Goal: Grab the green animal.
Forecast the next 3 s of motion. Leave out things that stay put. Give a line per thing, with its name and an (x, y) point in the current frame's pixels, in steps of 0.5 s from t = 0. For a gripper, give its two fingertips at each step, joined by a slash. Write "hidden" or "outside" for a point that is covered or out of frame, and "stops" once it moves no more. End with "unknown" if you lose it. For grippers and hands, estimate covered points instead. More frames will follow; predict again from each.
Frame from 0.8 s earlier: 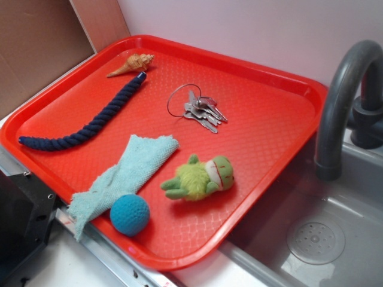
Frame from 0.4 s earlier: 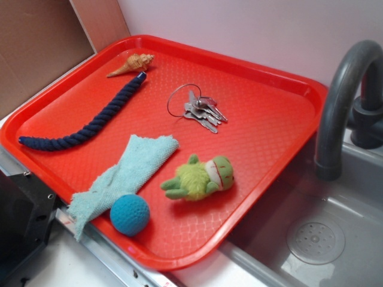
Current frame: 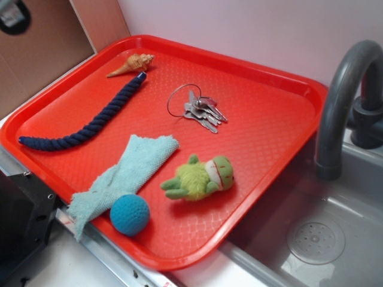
green plush animal: (199, 179) (199, 179) (199, 179) (201, 180) (205, 177) (198, 175) (123, 84)
robot's right gripper: (9, 4)/(27, 23) (99, 43)/(103, 72) (161, 102)/(165, 137) (195, 159)/(197, 194) (211, 177)/(210, 210) (212, 186)/(211, 209) (128, 91)/(136, 108)

